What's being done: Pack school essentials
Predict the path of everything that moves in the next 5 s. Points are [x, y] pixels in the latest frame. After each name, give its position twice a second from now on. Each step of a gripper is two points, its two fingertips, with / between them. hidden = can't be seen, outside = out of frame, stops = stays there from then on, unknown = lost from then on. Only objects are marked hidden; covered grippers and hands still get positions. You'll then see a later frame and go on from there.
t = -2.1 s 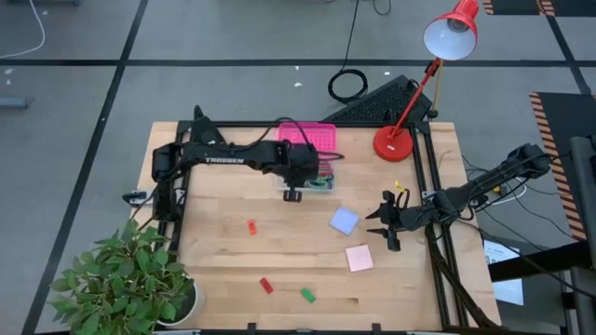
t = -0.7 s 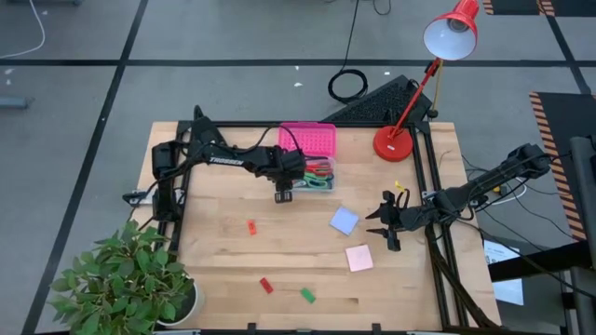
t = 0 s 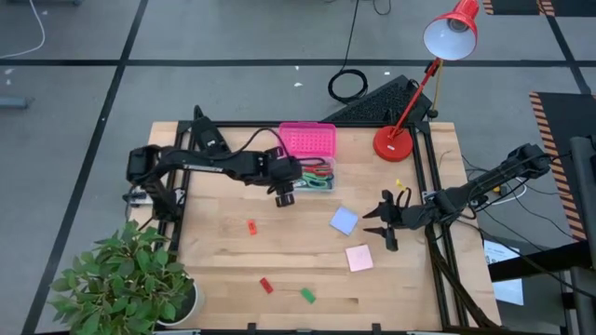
green eraser: [307, 295] [307, 295] [307, 295] [307, 295] [307, 295] [307, 295] [307, 295] [307, 295] [309, 293] [314, 279] [315, 249]
robot's left gripper: [290, 173]/[292, 183] [295, 203]/[297, 214] [306, 237]/[305, 249] [307, 267]/[303, 279] [309, 281]/[303, 297] [312, 291]/[305, 305] [309, 289]/[303, 300] [308, 291]/[305, 297] [310, 290]/[307, 296] [313, 275]/[311, 282] [314, 245]/[312, 251]
robot's right gripper: [363, 229]/[363, 218] [360, 228]/[360, 217] [357, 224]/[357, 213] [356, 221]/[356, 209] [356, 224]/[355, 213] [354, 226]/[354, 214] [354, 226]/[354, 214] [354, 226]/[354, 214] [354, 226]/[354, 214] [353, 226]/[353, 214] [343, 224]/[344, 213]

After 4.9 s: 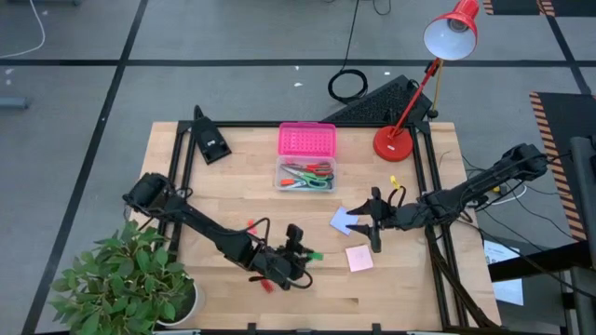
green eraser: [315, 256] [319, 222] [320, 230] [321, 235] [320, 237] [319, 236] [316, 216] [312, 183] [303, 159] [296, 164] [292, 167]
robot's left gripper: [314, 253]/[312, 259] [316, 219]/[316, 225] [318, 227]/[319, 234] [320, 230]/[320, 237] [318, 234]/[318, 241] [318, 231]/[319, 239] [313, 204]/[318, 222] [291, 181]/[299, 197] [279, 176]/[288, 192] [268, 172]/[277, 187] [269, 175]/[277, 190]
robot's right gripper: [346, 225]/[346, 214] [339, 234]/[337, 218] [337, 236]/[335, 223] [332, 243]/[330, 234] [323, 241]/[322, 236] [323, 239]/[323, 238] [320, 230]/[320, 229] [313, 187]/[313, 186] [303, 155]/[303, 155] [294, 163]/[293, 162] [293, 167]/[292, 163]

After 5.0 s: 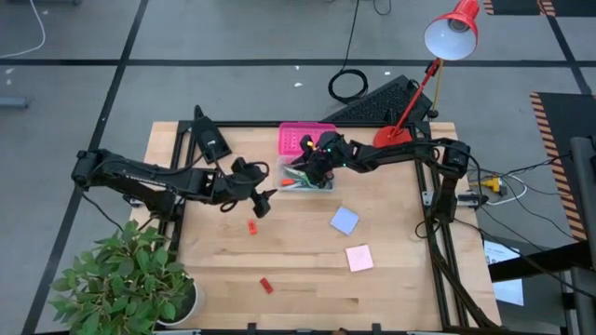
robot's left gripper: [269, 175]/[277, 190] [264, 181]/[272, 196] [260, 199]/[264, 216] [253, 217]/[246, 233] [255, 224]/[245, 236] [254, 224]/[246, 232] [253, 222]/[250, 228] [259, 223]/[257, 228] [260, 227]/[258, 229] [263, 224]/[262, 226] [279, 201]/[279, 203]
robot's right gripper: [293, 167]/[292, 163] [298, 172]/[296, 165] [326, 182]/[325, 174] [336, 199]/[335, 190] stops

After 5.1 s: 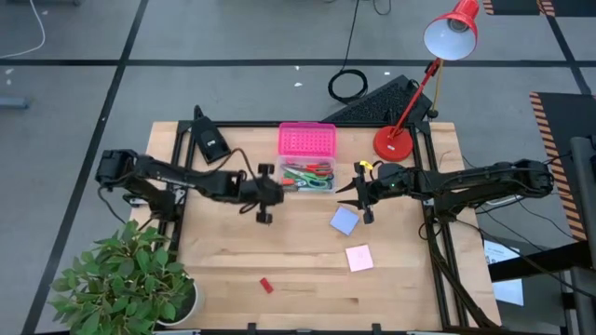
robot's left gripper: [283, 192]/[283, 194] [293, 170]/[293, 172] [292, 172]/[293, 174] [290, 173]/[290, 175] [290, 173]/[292, 179] [293, 179]/[295, 186] [284, 232]/[284, 240] [275, 262]/[272, 276] [271, 279]/[265, 294] [271, 280]/[265, 292] [266, 281]/[262, 289]
robot's right gripper: [337, 200]/[336, 192] [337, 200]/[336, 192] [337, 197]/[336, 189] [337, 197]/[336, 189] [337, 197]/[336, 189] [337, 198]/[336, 190] [337, 198]/[336, 190] [338, 215]/[337, 207] [340, 229]/[339, 221] stops

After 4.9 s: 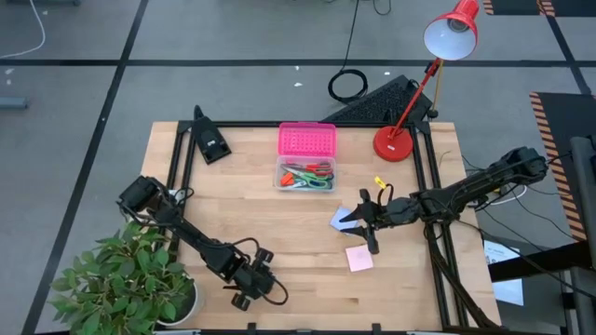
red eraser: hidden hidden hidden [281, 261] [293, 226] hidden hidden hidden hidden hidden [281, 168]
robot's left gripper: [267, 281]/[262, 290] [267, 282]/[264, 288] [270, 280]/[268, 286] [282, 261]/[281, 267] [294, 225]/[293, 232] [299, 187]/[299, 193] [295, 161]/[295, 167] [289, 162]/[290, 167] [289, 160]/[291, 170] [309, 169]/[310, 179] [329, 195]/[328, 206]
robot's right gripper: [340, 230]/[339, 222] [340, 230]/[339, 222] [340, 230]/[339, 222] [342, 230]/[341, 222] [344, 228]/[344, 220] [345, 226]/[344, 217] [343, 213]/[342, 205] [343, 208]/[342, 200] [343, 208]/[343, 200] [351, 210]/[350, 203] [359, 219]/[356, 207]

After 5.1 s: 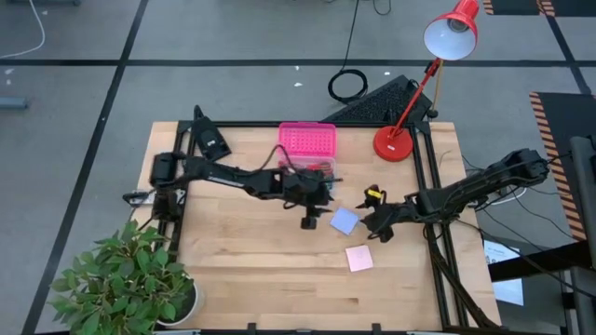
blue sticky note pad: [345, 221] [345, 221] [345, 221] [345, 221] [345, 221] [345, 220] [344, 217] [342, 216] [341, 215] [341, 216] [335, 210]
robot's left gripper: [333, 200]/[331, 211] [339, 210]/[337, 220] [339, 208]/[337, 218] [339, 209]/[337, 218] [339, 209]/[337, 218] [339, 209]/[337, 218] [342, 203]/[340, 213] [339, 218]/[335, 228] [338, 210]/[335, 221] [338, 213]/[336, 219] [335, 211]/[335, 211]
robot's right gripper: [360, 220]/[356, 207] [364, 220]/[358, 209] [361, 221]/[355, 212] [360, 222]/[354, 214] [358, 220]/[353, 214] [357, 220]/[355, 217] [356, 218]/[356, 218] [352, 219]/[352, 219] [350, 218]/[350, 218] [350, 217]/[350, 217] [349, 219]/[349, 212]

